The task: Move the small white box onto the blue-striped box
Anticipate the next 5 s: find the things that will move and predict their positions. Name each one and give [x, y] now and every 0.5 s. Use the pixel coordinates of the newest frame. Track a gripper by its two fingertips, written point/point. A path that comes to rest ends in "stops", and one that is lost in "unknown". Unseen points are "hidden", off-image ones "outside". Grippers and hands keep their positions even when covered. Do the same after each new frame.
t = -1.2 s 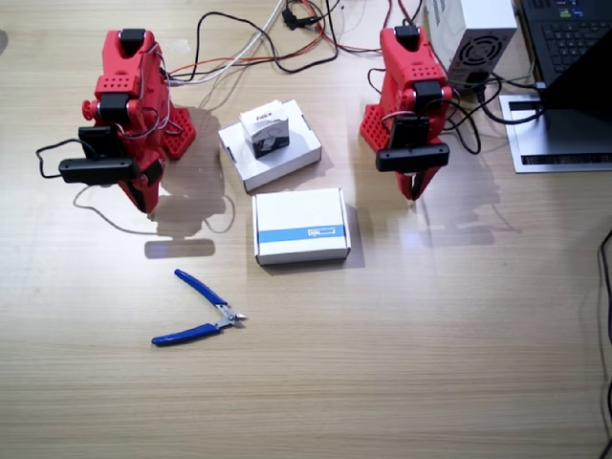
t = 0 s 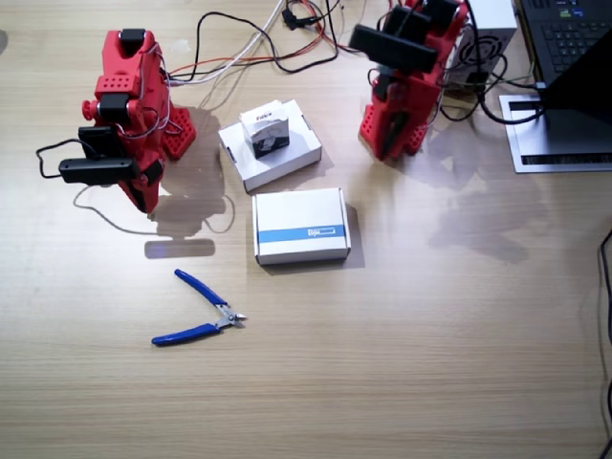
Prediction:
small white box: [265, 129] [265, 129] [265, 129] [266, 133] [266, 145] [266, 175] [274, 191] [274, 191] [274, 193] [278, 196] [286, 215]
blue-striped box: [301, 226] [301, 226] [301, 226] [301, 226] [301, 226] [302, 231] [304, 240] [304, 240] [305, 241] [307, 245] [308, 247]
robot's left gripper: [379, 162]/[379, 162] [317, 130]/[286, 112] [284, 134]/[259, 112] [275, 145]/[258, 125] [279, 153]/[265, 139] [284, 174]/[263, 161] [283, 182]/[258, 167] [278, 191]/[254, 174] [289, 205]/[263, 187] [289, 202]/[280, 195] [282, 194]/[273, 188]

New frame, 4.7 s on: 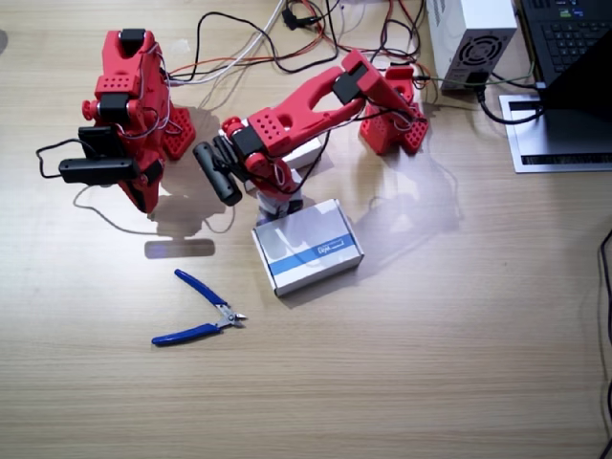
small white box: [279, 197] [291, 227] [299, 234] stops
robot's left gripper: [288, 199]/[281, 194] [303, 220]/[292, 214] [314, 235]/[283, 227] [328, 215]/[285, 203] [435, 185]/[435, 185] [416, 203]/[416, 203] [416, 202]/[416, 202] [415, 203]/[410, 204] [416, 203]/[416, 203] stops

